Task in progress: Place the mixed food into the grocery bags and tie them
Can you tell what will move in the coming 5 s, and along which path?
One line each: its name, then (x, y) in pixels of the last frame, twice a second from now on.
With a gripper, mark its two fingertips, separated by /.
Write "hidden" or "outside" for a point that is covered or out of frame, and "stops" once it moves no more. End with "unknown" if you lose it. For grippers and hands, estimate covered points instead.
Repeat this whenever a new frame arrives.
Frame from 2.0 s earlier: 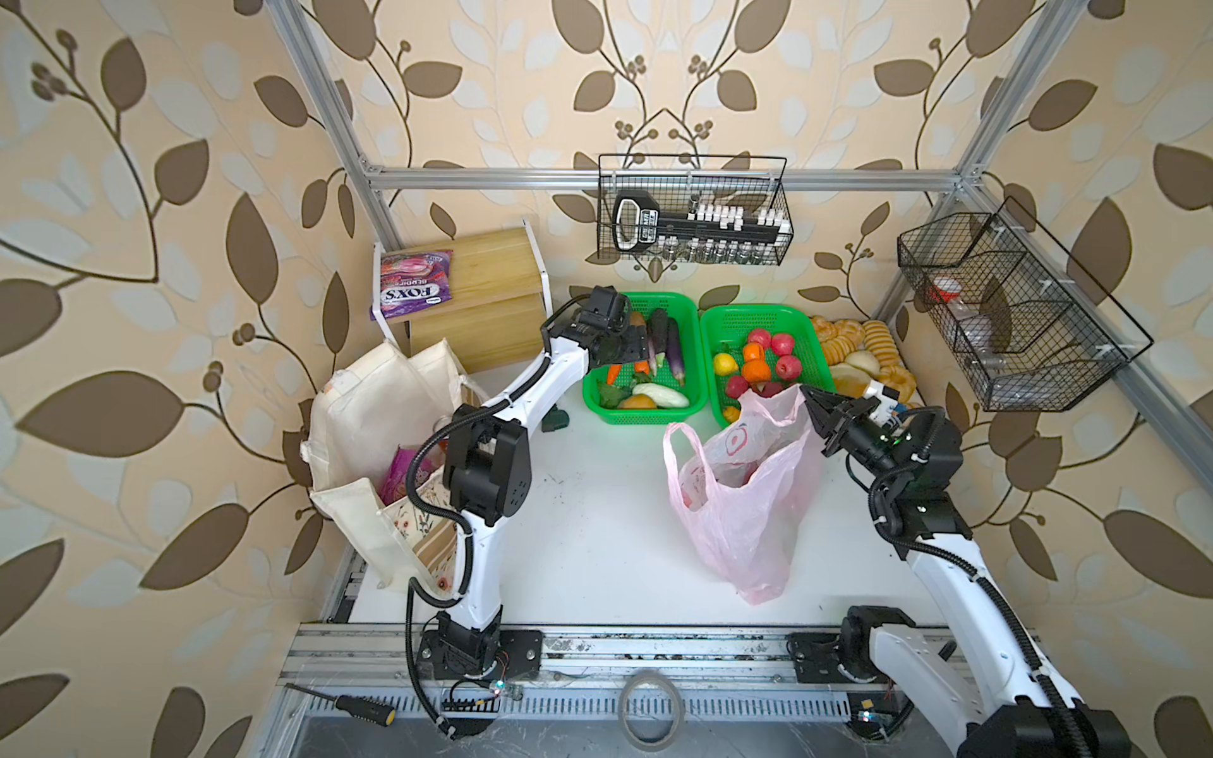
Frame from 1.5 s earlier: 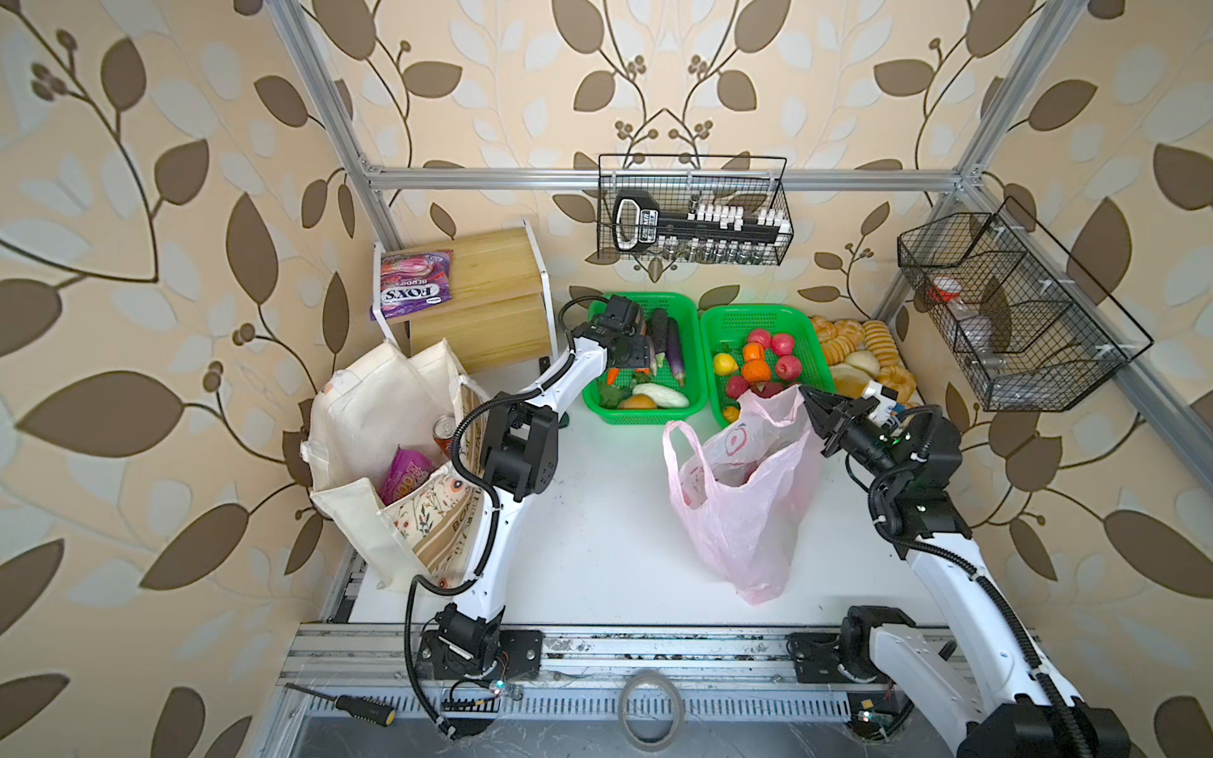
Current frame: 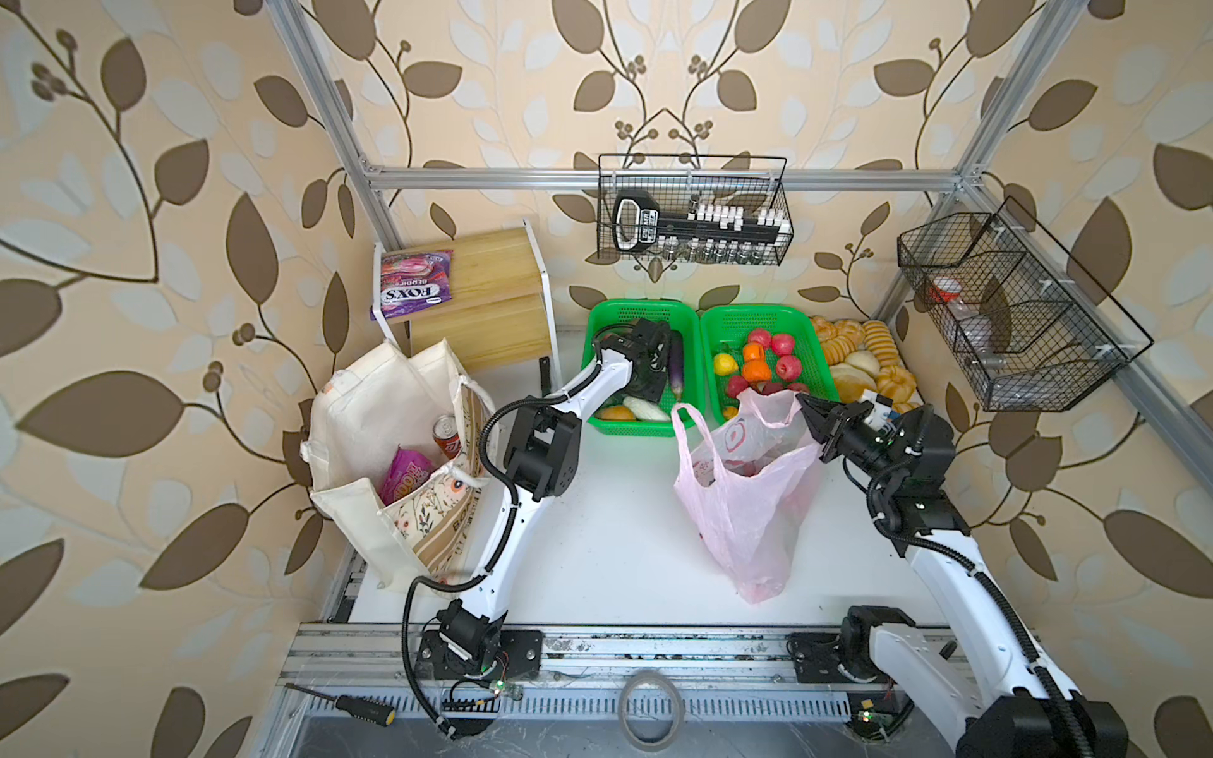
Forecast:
yellow-orange oblong vegetable: (616, 411) (616, 411) (618, 413) (618, 408) (631, 389) (688, 428) (730, 456) (745, 464) hidden hidden hidden
robot's left gripper: (637, 389)/(659, 396) (620, 362)/(659, 370) (604, 413)/(641, 421) (611, 416)/(641, 423) (614, 363)/(646, 369) (667, 406)/(694, 407) (728, 453)/(752, 460) (741, 442)/(774, 456) (735, 430)/(768, 451) (676, 402)/(713, 443) (636, 367)/(677, 372)

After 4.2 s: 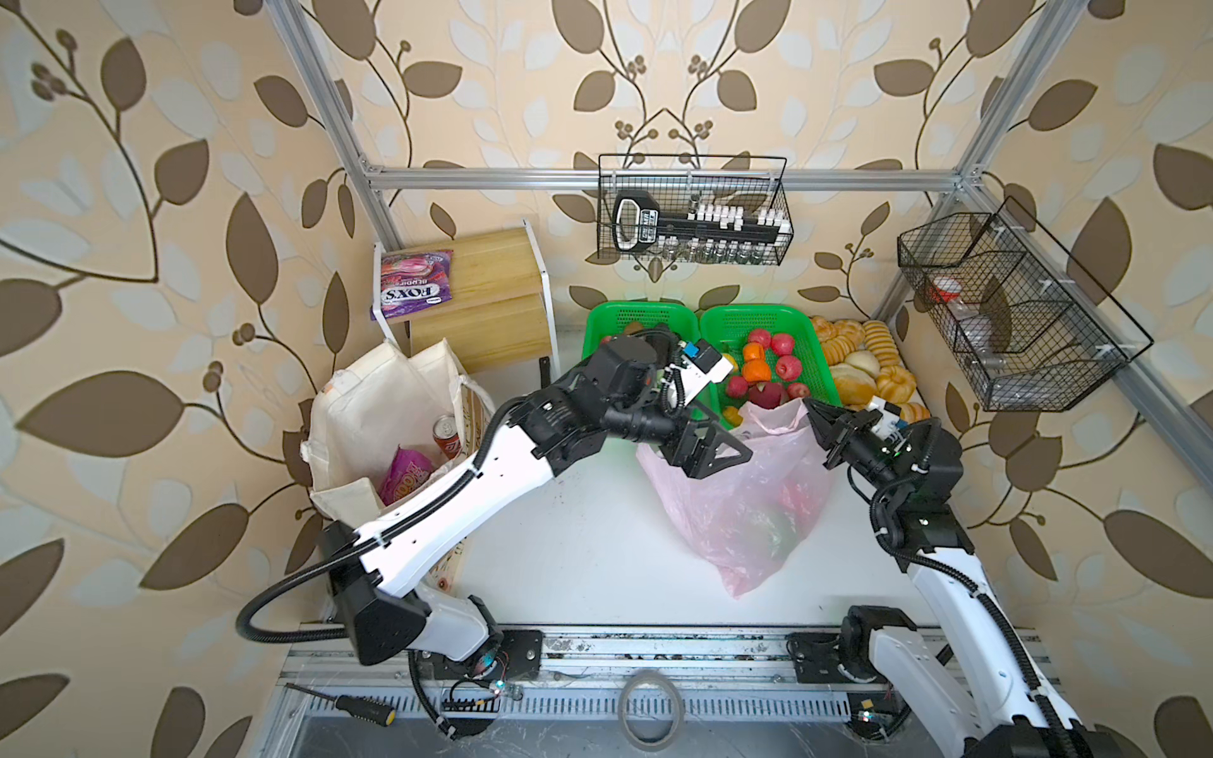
brown potato: (633, 335) hidden hidden hidden hidden hidden (652, 320) (669, 349) (684, 415) (720, 446) (746, 442)
robot's left gripper: (721, 422)/(750, 455) (648, 383)/(693, 411) (637, 361)/(671, 361) (625, 340)/(651, 336) (624, 338)/(648, 334) (631, 340)/(650, 337) (634, 304)/(655, 302) (650, 371)/(667, 370) (668, 421)/(683, 422) (698, 450)/(710, 458) (725, 443)/(740, 450)

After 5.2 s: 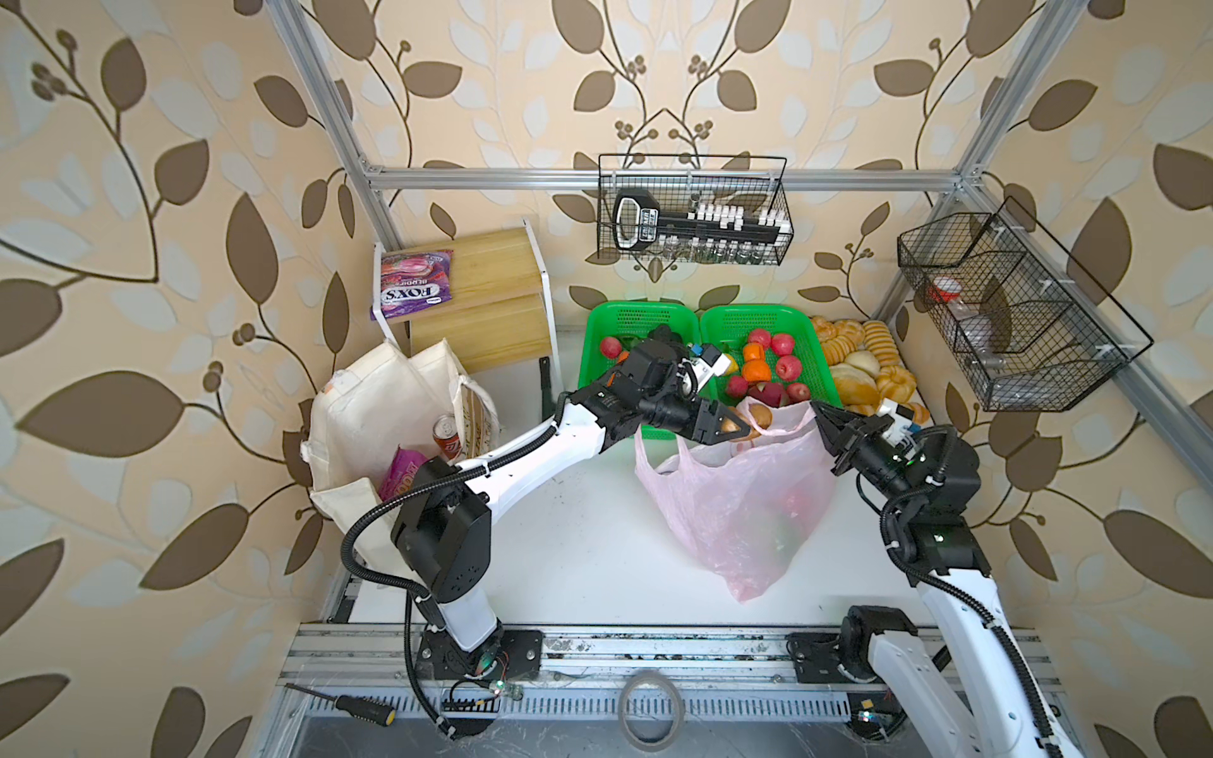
pink plastic bag: (737, 498) (737, 498) (737, 498) (737, 498) (737, 497) (709, 487) (663, 472) (645, 467) (647, 470) (664, 487) (695, 516)
brown potato: (751, 417) (752, 438) hidden hidden hidden hidden (643, 455) hidden hidden (667, 493) hidden
robot's left gripper: (733, 426)/(748, 431) (744, 435)/(763, 445) (729, 431)/(758, 450) (633, 403)/(677, 414) (628, 425)/(657, 422) (644, 392)/(645, 393) (631, 377)/(632, 378) (624, 381)/(625, 382) (621, 384)/(622, 384) (600, 366)/(605, 368) (582, 358)/(625, 376)
robot's right gripper: (813, 403)/(812, 403) (811, 401)/(810, 402) (810, 402)/(810, 403) (809, 403)/(809, 404) (810, 403)/(810, 404) (813, 407)/(813, 408) (808, 407)/(811, 422) (732, 478)/(749, 438) (719, 463)/(720, 460) (732, 458)/(733, 457) (730, 437)/(731, 436)

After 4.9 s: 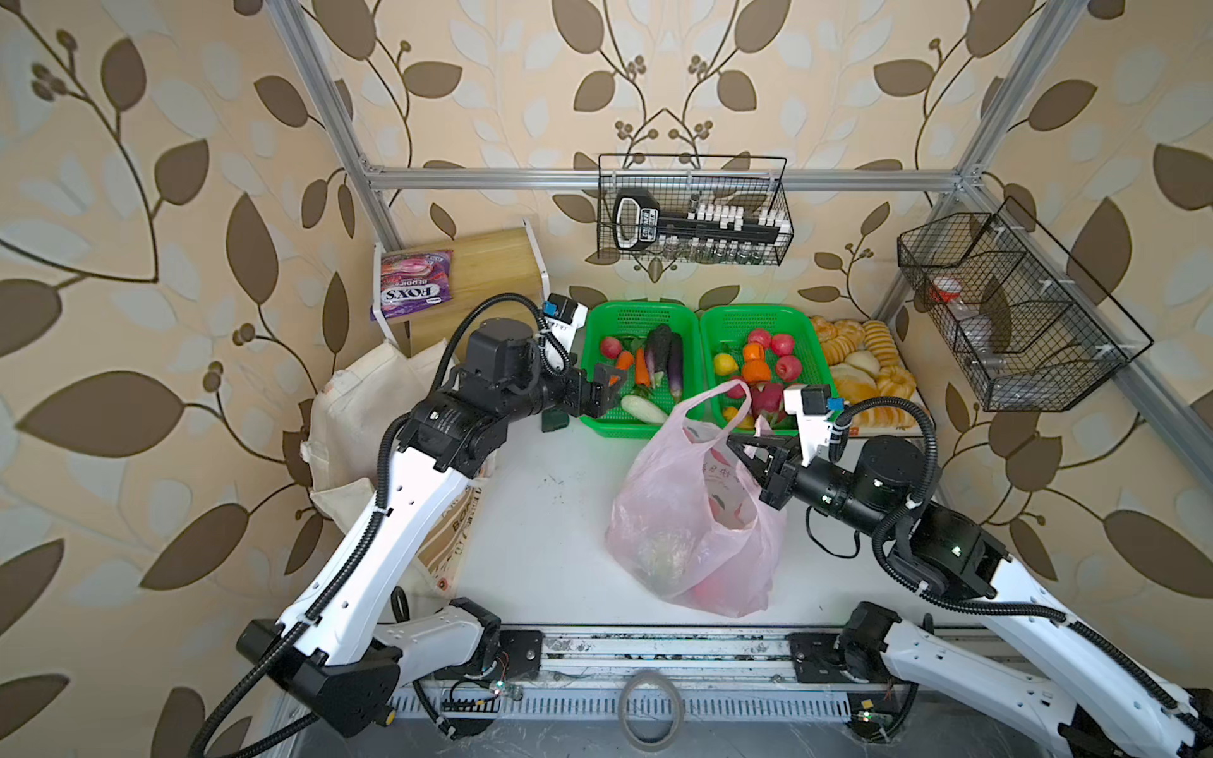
robot's left gripper: (580, 358)/(625, 375) (682, 397)/(705, 423) (735, 422)/(753, 440) (739, 432)/(751, 442) (743, 429)/(744, 430) (737, 425)/(738, 425) (735, 419)/(735, 419) (735, 422)/(736, 422) (733, 420)/(736, 422) (668, 409)/(701, 426) (667, 407)/(699, 421)
robot's right gripper: (728, 440)/(729, 439) (735, 436)/(736, 435) (716, 446)/(717, 445) (714, 448)/(715, 447) (714, 464)/(727, 443) (741, 467)/(772, 420) (705, 480)/(722, 441) (716, 471)/(721, 455) (722, 464)/(722, 462) (725, 449)/(725, 448) (725, 447)/(726, 446)

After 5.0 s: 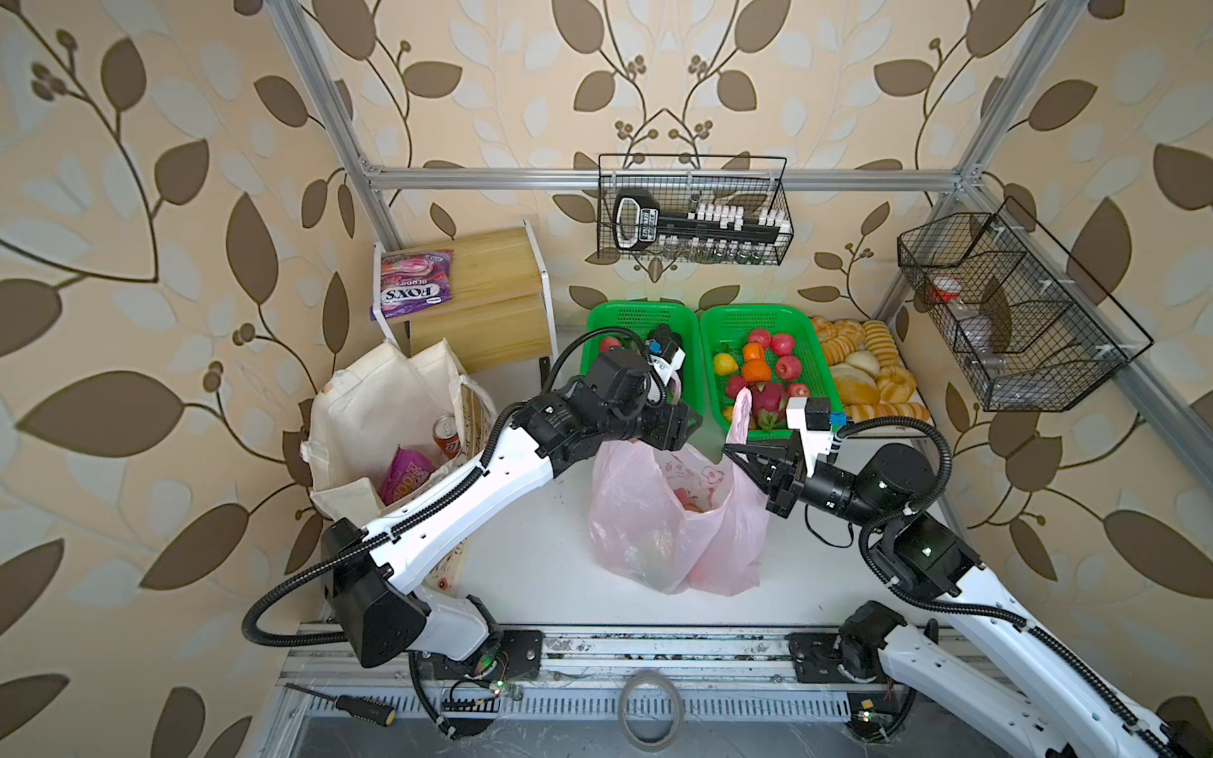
robot's left gripper: (668, 407)/(699, 421) (690, 402)/(691, 403) (664, 402)/(665, 403) (655, 420)/(655, 421) (642, 405)/(654, 421) (633, 377)/(655, 399) (640, 356)/(659, 372) (654, 368)/(655, 369) (669, 393)/(670, 394) (701, 435)/(701, 436) (710, 426)/(710, 426)
robot's right gripper: (725, 447)/(726, 446) (732, 443)/(732, 442) (737, 437)/(737, 436) (727, 432)/(727, 432) (717, 439)/(718, 438) (714, 442)/(714, 442) (715, 443)/(715, 442) (716, 443)/(717, 442) (712, 426)/(713, 425) (678, 449)/(679, 448) (674, 469)/(675, 462)

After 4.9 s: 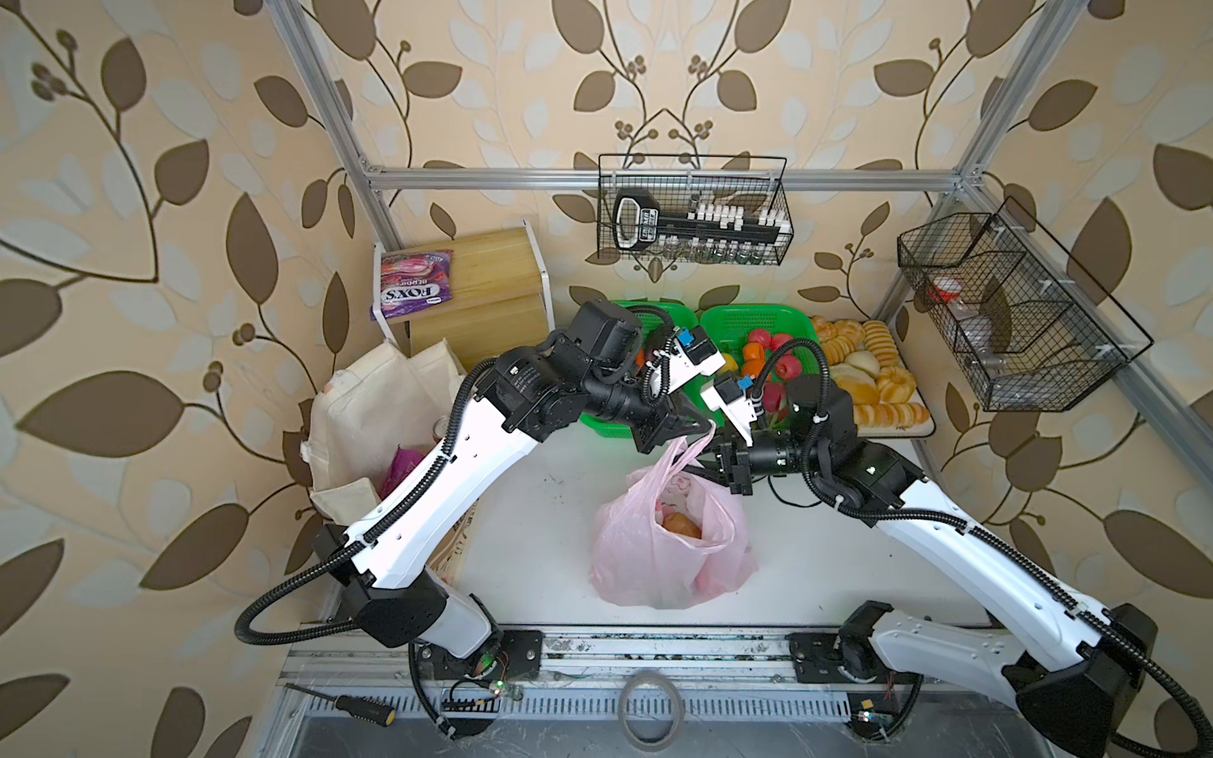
robot's left gripper: (708, 427)/(708, 428) (712, 423)/(712, 424) (719, 421)/(720, 422) (724, 420)/(725, 421) (719, 412)/(728, 422) (681, 384)/(714, 430) (663, 411)/(688, 453) (660, 423)/(682, 464) (662, 444)/(676, 488) (673, 449)/(683, 477) (680, 461)/(680, 464)

